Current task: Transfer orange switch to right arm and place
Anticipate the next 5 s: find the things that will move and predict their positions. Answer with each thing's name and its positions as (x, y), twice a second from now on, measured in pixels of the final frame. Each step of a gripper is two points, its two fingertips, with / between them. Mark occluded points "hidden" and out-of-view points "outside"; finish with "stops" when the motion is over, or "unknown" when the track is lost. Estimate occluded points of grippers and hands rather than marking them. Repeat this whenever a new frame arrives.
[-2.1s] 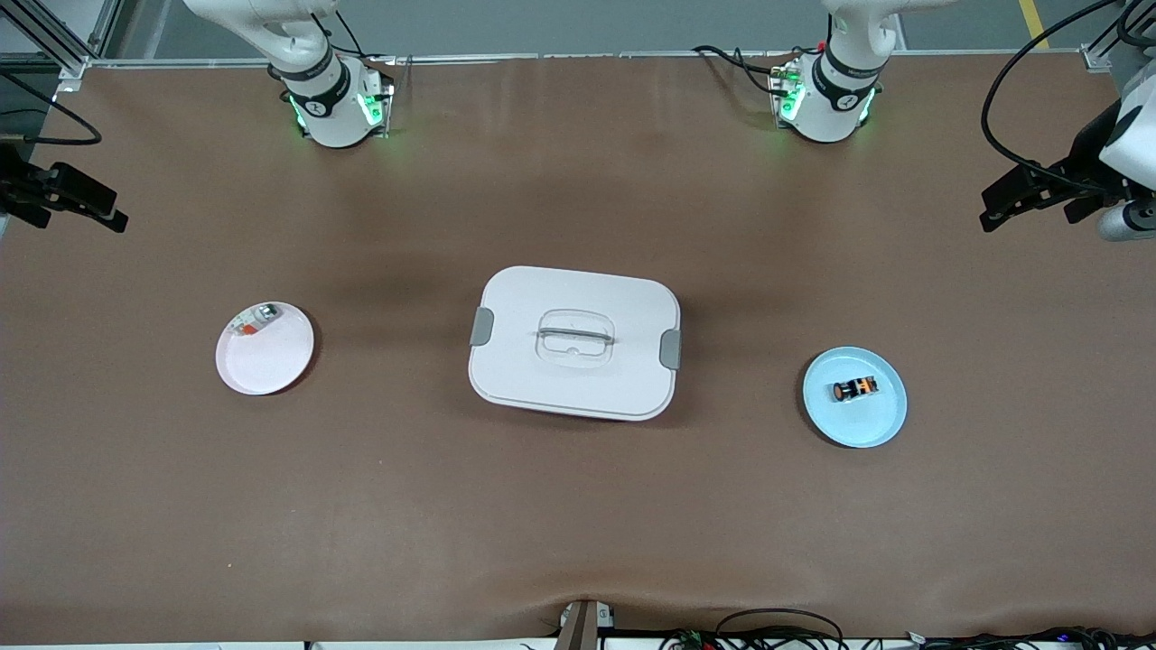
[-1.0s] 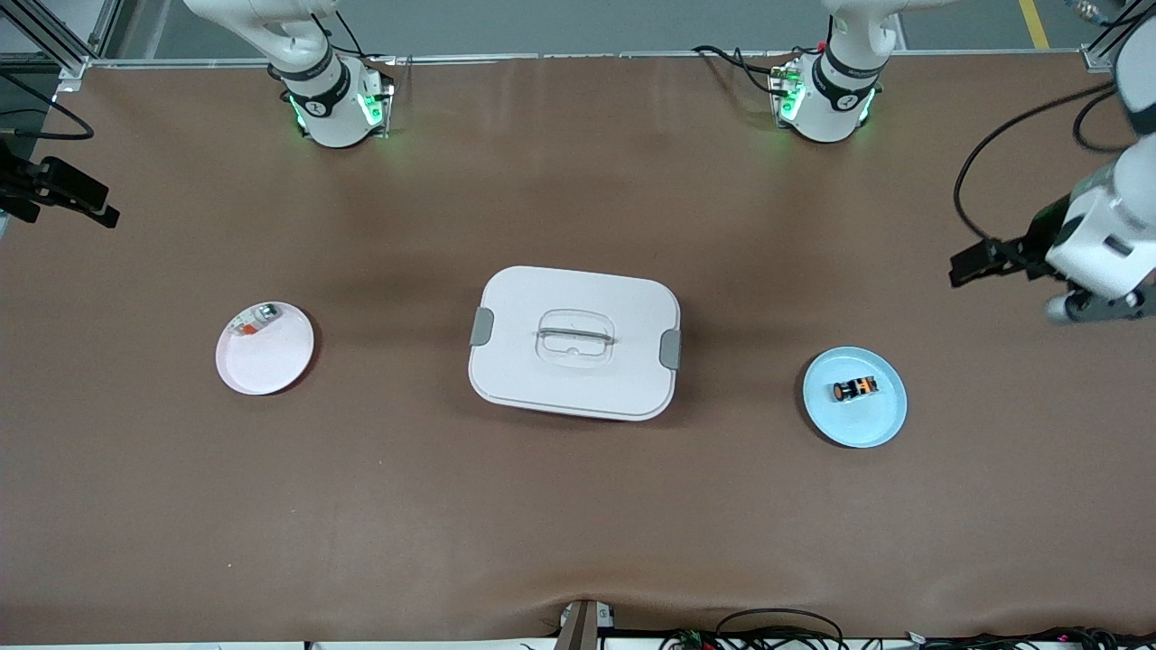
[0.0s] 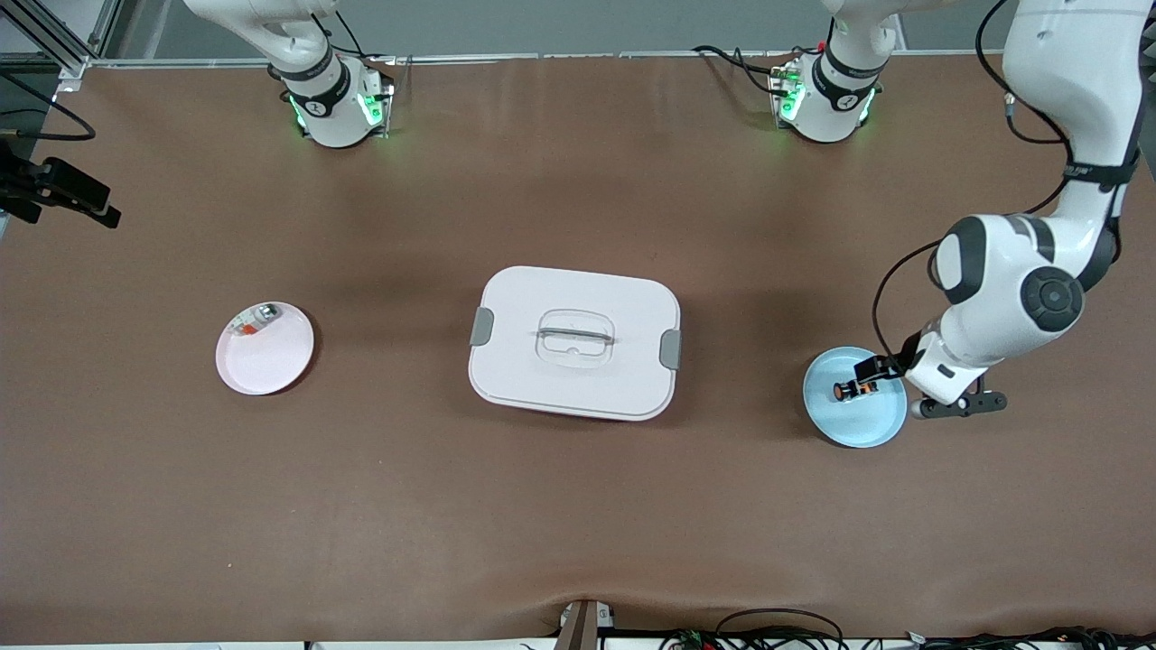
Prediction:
orange and black switch: (854, 388) (854, 388) (854, 388) (858, 385) (868, 376) (840, 344) (763, 295) (685, 241) (629, 211) (586, 205) (572, 203)
robot's left gripper: (863, 379)/(912, 373) (843, 391)/(888, 386) (835, 393)/(879, 388) (840, 397)/(873, 393) (854, 386)/(890, 382) (826, 350)/(865, 342) (749, 306)/(785, 291) (655, 248)/(687, 226) (595, 221)/(626, 193) (558, 224)/(587, 192) (552, 222)/(580, 189)
robot's right gripper: (42, 217)/(115, 221) (42, 217)/(115, 221) (41, 217)/(115, 221) (40, 217)/(114, 221) (44, 216)/(120, 218) (120, 216)/(198, 210) (277, 179)/(351, 179) (407, 188)/(468, 192) (489, 196)/(539, 202) (523, 183)/(571, 196) (533, 194)/(582, 207)

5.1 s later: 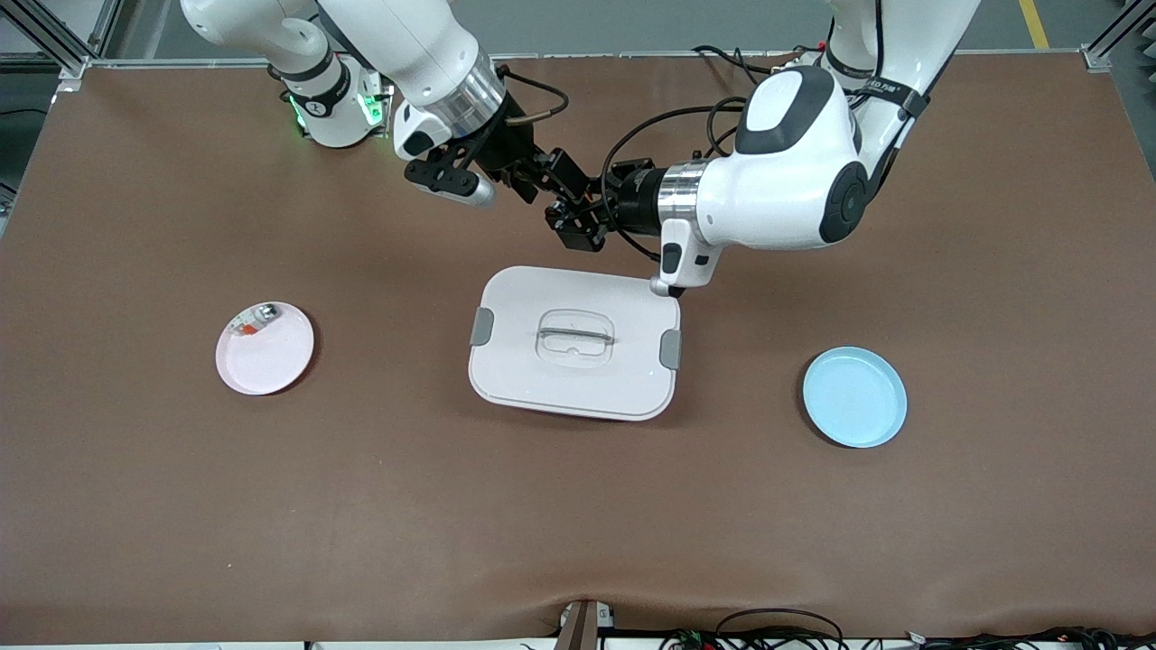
orange and black switch: (571, 202) (569, 202) (566, 202) (562, 202) (516, 206) (459, 210) (402, 214) (346, 247) (291, 291) (245, 328) (235, 348)
robot's left gripper: (550, 220)/(578, 188) (549, 219)/(577, 187) (547, 219)/(575, 187) (547, 221)/(578, 185) (553, 235)/(591, 191) (632, 297)/(666, 253) (746, 356)/(781, 313) (834, 371)/(882, 329) (884, 359)/(943, 325) (926, 329)/(993, 300) (967, 276)/(1047, 260)
robot's right gripper: (535, 198)/(584, 210) (545, 200)/(593, 210) (563, 208)/(586, 212) (563, 208)/(585, 212) (558, 210)/(580, 215) (515, 188)/(542, 189) (415, 206)/(443, 198) (310, 244)/(336, 229) (254, 299)/(275, 279) (231, 340)/(245, 319) (220, 363)/(232, 343)

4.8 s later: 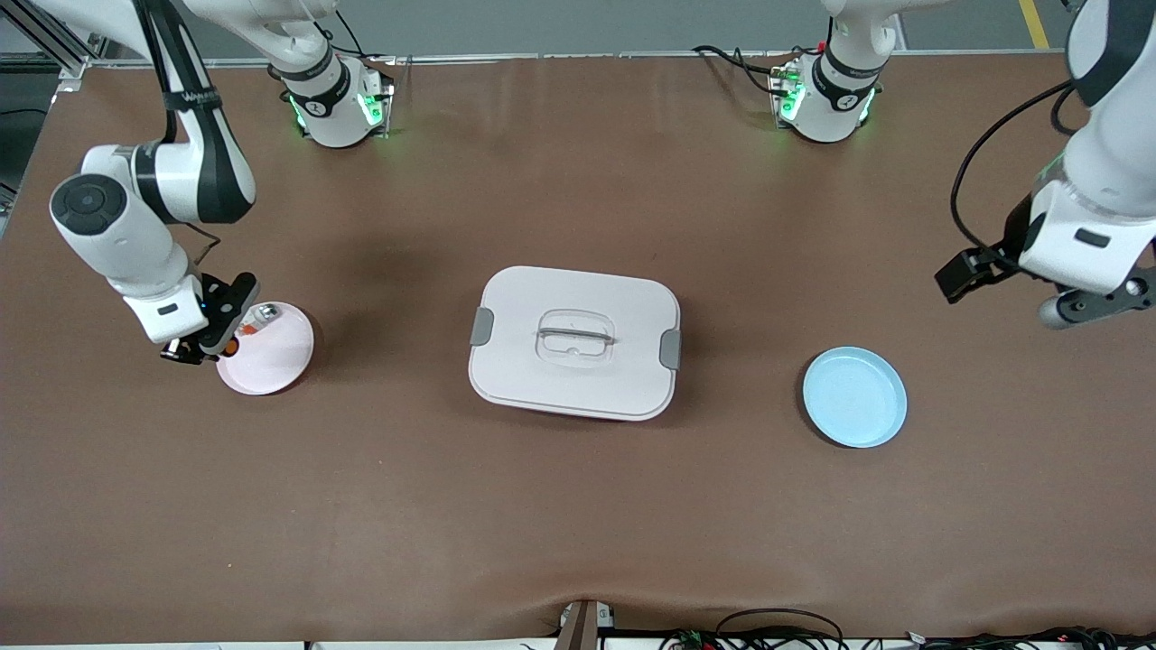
orange and black switch: (226, 345) (249, 352) (258, 349) (268, 348) stops
robot's left gripper: (952, 294)/(1028, 271) (985, 251)/(1066, 242) (976, 231)/(1056, 223) (969, 230)/(1048, 223) stops
robot's right gripper: (213, 358)/(226, 337) (239, 365)/(250, 345) (248, 360)/(257, 341) (261, 359)/(270, 340) (268, 358)/(276, 339) (266, 363)/(277, 335) (249, 358)/(276, 318) (227, 342)/(274, 320) (215, 337)/(267, 330) (192, 331)/(247, 325) (158, 311)/(219, 306)

